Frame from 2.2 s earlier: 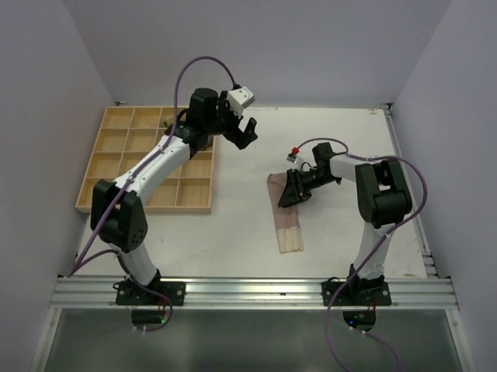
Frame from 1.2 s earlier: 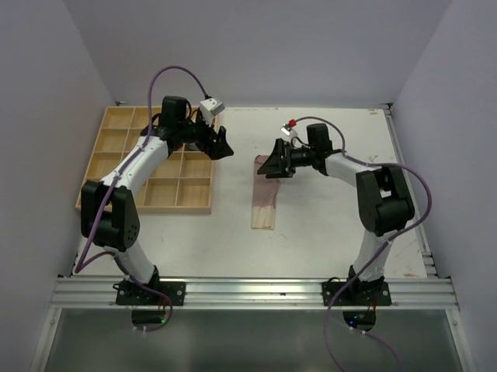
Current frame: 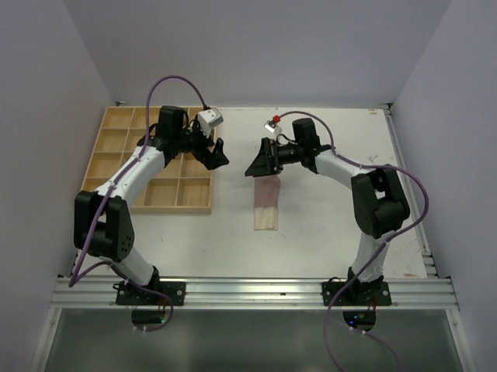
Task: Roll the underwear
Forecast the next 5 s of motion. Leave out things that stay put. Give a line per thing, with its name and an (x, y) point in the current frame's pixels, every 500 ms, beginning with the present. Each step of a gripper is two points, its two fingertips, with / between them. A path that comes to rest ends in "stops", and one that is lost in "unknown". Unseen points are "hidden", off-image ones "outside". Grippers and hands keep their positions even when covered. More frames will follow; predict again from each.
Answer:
pink underwear with cream waistband: (266, 191) (265, 190) (263, 186) (263, 186) (264, 186) (264, 188) (266, 203) stops
robot's left gripper: (215, 145)/(228, 161) (215, 140)/(228, 157) (231, 172)/(234, 189) (259, 209)/(255, 221) (260, 216)/(258, 223) (258, 223)/(258, 223) (265, 229)/(265, 229) (263, 210)/(263, 210) (264, 210)/(264, 210) (267, 205)/(267, 205) (268, 197)/(268, 206)
robot's right gripper: (246, 174)/(253, 175) (246, 165)/(254, 169) (252, 164)/(257, 167) (261, 204)/(264, 206) (262, 206)/(263, 207) (263, 209)/(264, 209) (264, 206)/(265, 206) (265, 214)/(266, 214) (265, 189)/(266, 189) (266, 197)/(267, 197) (266, 197)/(267, 197)

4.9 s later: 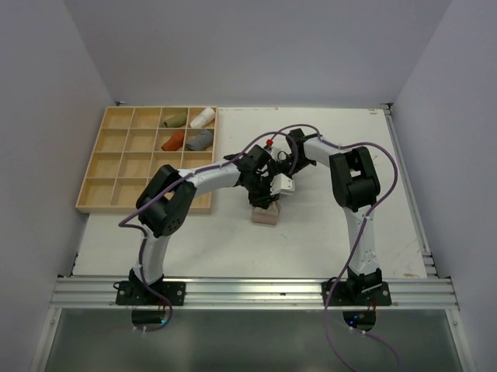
robot's left gripper: (267, 200)/(267, 207) (265, 181)/(264, 193) (258, 202)/(258, 215) (256, 194)/(257, 209) (260, 217)/(257, 229) (259, 213)/(257, 224) (260, 221)/(260, 221) (260, 224)/(260, 224) (259, 220)/(259, 220) stops
robot's right gripper: (266, 197)/(267, 197) (266, 197)/(267, 197) (271, 189)/(274, 191) (254, 207)/(257, 211) (253, 207)/(256, 211) (253, 207)/(256, 211) (253, 181)/(261, 188) (292, 141)/(310, 126) (289, 221)/(288, 202) (273, 230)/(270, 215) (271, 221)/(269, 216)

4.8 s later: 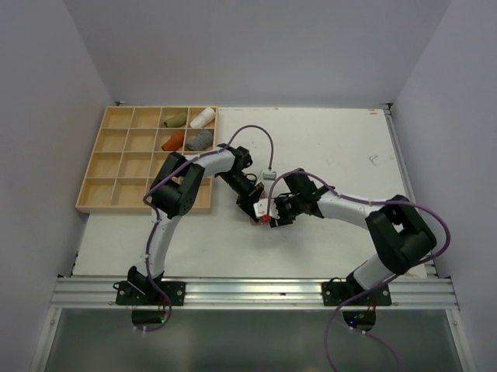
pink underwear with cream waistband: (263, 204) (259, 198) (259, 198) (262, 198) (262, 198) (268, 195) (267, 204) (265, 211) (266, 213) stops
robot's left gripper: (259, 220)/(259, 221) (254, 209)/(254, 213) (216, 138)/(226, 155) (241, 168)/(244, 188) (259, 204)/(255, 220) (267, 205)/(266, 207) (260, 218)/(260, 219) (261, 226)/(261, 227) stops
robot's right gripper: (271, 222)/(268, 212) (266, 212)/(265, 211) (267, 213)/(267, 213) (269, 212)/(269, 212) (270, 212)/(270, 211) (272, 210)/(272, 206) (282, 188)/(286, 186) (263, 187)/(268, 184) (304, 148)/(313, 140) (294, 202)/(293, 188) (275, 226)/(271, 210)

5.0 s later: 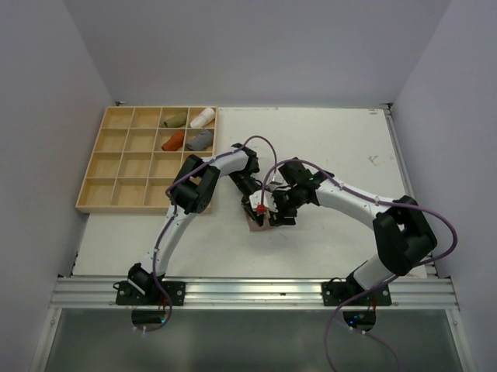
pink underwear with cream waistband: (262, 214) (260, 214) (261, 210) (261, 206) (264, 205) (264, 205) (267, 203) (267, 203) (263, 209) stops
robot's left gripper: (261, 226)/(262, 226) (261, 225)/(262, 224) (251, 195)/(255, 199) (205, 121)/(215, 130) (249, 200)/(248, 216) (262, 210)/(260, 218) (266, 216)/(265, 219) (267, 210)/(267, 212) (264, 217)/(264, 218) (263, 219)/(263, 220) (245, 167)/(248, 176)
robot's right gripper: (275, 226)/(270, 209) (268, 226)/(266, 221) (265, 217)/(265, 216) (267, 215)/(267, 215) (266, 213)/(266, 213) (266, 214)/(266, 213) (274, 180)/(275, 174) (308, 183)/(312, 168) (276, 222)/(272, 204) (269, 221)/(268, 217) (268, 218)/(267, 217)

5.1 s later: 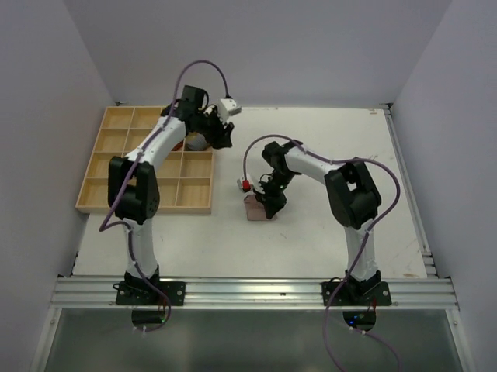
pink underwear with cream waistband: (260, 208) (258, 202) (258, 203) (260, 203) (266, 214) (264, 218) (260, 222) (259, 222) (261, 228) (258, 224) (257, 220)
robot's left gripper: (227, 136)/(233, 146) (234, 177)/(236, 193) (252, 204)/(249, 219) (254, 211)/(253, 215) (264, 222)/(264, 225) (264, 219)/(265, 219) (260, 225)/(261, 225) (260, 224)/(260, 224) (236, 162)/(240, 170) (216, 160)/(220, 179) (252, 214)/(248, 235)
robot's right gripper: (268, 216)/(267, 215) (261, 211)/(261, 211) (259, 215)/(259, 214) (262, 210)/(262, 209) (309, 160)/(313, 154) (293, 222)/(292, 209) (268, 227)/(264, 214) (267, 226)/(266, 224) (269, 233)/(268, 229) (264, 227)/(264, 226) (260, 224)/(261, 224)

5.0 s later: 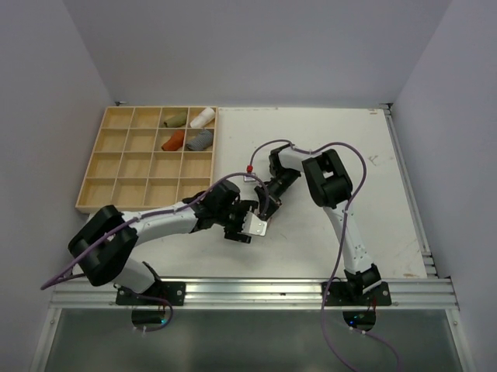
pink underwear with cream waistband: (257, 220) (262, 216) (265, 214) (268, 215) (266, 211) (236, 174) (187, 130) (181, 139) (195, 159) (199, 167) (200, 166)
robot's left gripper: (252, 214)/(248, 235) (261, 211)/(259, 221) (262, 214)/(260, 222) (267, 216)/(264, 224) (268, 219)/(268, 220) (249, 161)/(249, 164) (177, 120)/(178, 122) (179, 137)/(181, 140) (194, 163)/(195, 165) (200, 172)/(202, 174) (201, 167)/(207, 173)
robot's right gripper: (260, 224)/(261, 224) (262, 221)/(262, 221) (267, 212)/(269, 216) (291, 191)/(294, 190) (296, 190)/(299, 188) (301, 181)/(306, 177) (300, 183)/(306, 181) (300, 185)/(307, 185) (300, 188)/(307, 188) stops

